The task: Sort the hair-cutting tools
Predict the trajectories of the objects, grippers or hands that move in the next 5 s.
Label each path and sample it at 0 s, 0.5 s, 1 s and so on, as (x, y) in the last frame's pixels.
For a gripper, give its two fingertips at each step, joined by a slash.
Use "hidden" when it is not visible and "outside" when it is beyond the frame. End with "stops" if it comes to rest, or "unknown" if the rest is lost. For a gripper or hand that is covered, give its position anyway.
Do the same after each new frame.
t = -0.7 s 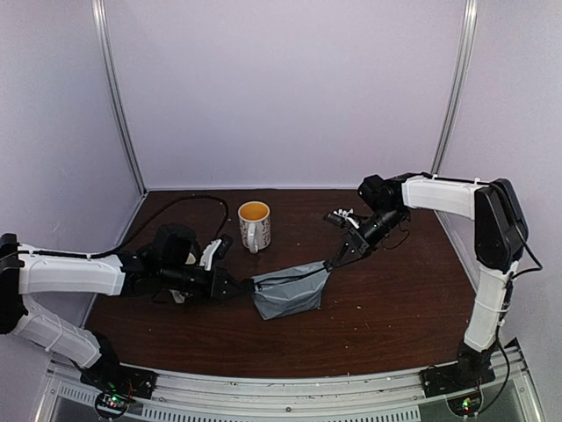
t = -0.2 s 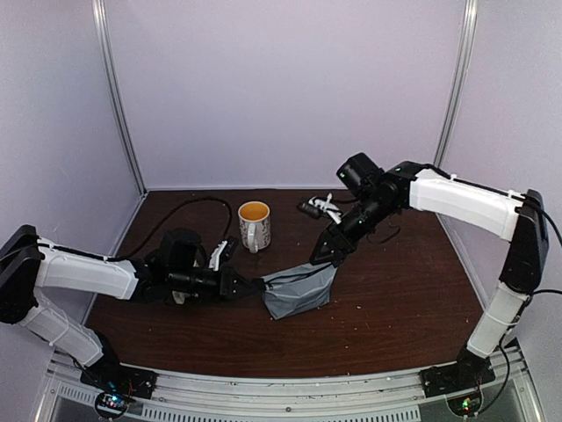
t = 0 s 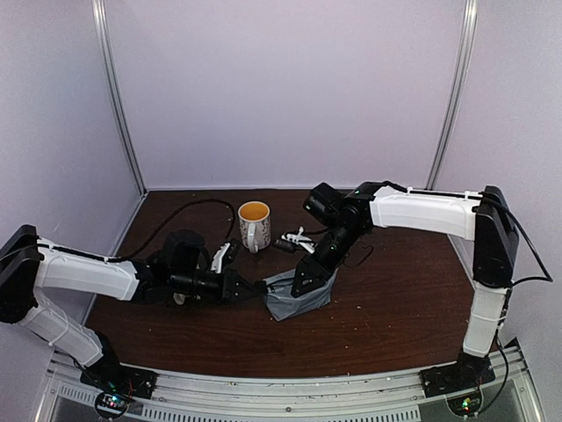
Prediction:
robot's right gripper: (294, 294)/(300, 288) (278, 293)/(285, 289) (274, 294)/(279, 292) (278, 293)/(279, 292) (288, 284)/(288, 283) (283, 291)/(287, 286) (274, 295)/(280, 288) (269, 293)/(273, 290) (276, 290)/(276, 289) (290, 284)/(290, 284) (320, 279)/(320, 278)

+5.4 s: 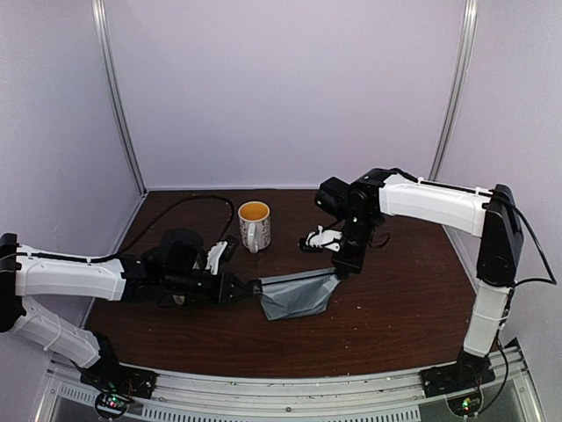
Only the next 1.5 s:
robot's left gripper: (250, 292)/(250, 293) (237, 293)/(248, 295) (205, 250)/(228, 257) (158, 199)/(194, 204)
robot's right gripper: (344, 273)/(344, 273) (359, 264)/(363, 253) (389, 249)/(397, 241) (412, 191)/(441, 182)

